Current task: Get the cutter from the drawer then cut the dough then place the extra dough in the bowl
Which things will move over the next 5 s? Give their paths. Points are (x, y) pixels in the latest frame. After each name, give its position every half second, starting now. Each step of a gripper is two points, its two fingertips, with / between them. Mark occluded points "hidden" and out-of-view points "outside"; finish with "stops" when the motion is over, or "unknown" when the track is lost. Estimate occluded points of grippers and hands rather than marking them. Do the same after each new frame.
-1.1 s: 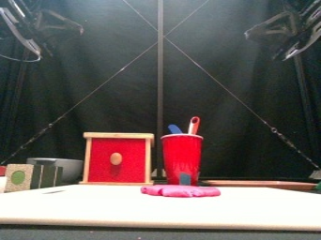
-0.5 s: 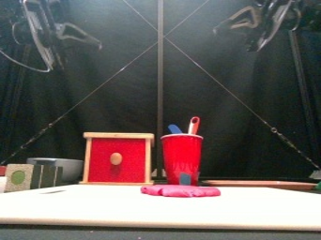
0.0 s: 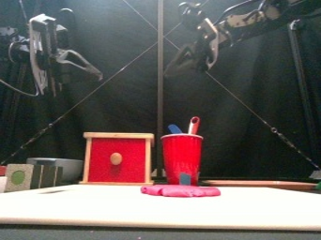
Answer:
left gripper: (100, 80)/(102, 78) (98, 113)/(100, 111) (103, 133)/(105, 130) (103, 147)/(106, 144) (104, 152)/(107, 149) (107, 151)/(110, 148) (105, 158)/(117, 144) (104, 165)/(121, 145) (106, 168)/(122, 150) (108, 171)/(123, 155) (109, 171)/(123, 156)
right gripper: (165, 75)/(167, 76) (126, 121)/(129, 123) (119, 130)/(122, 130) (116, 133)/(119, 133) stops

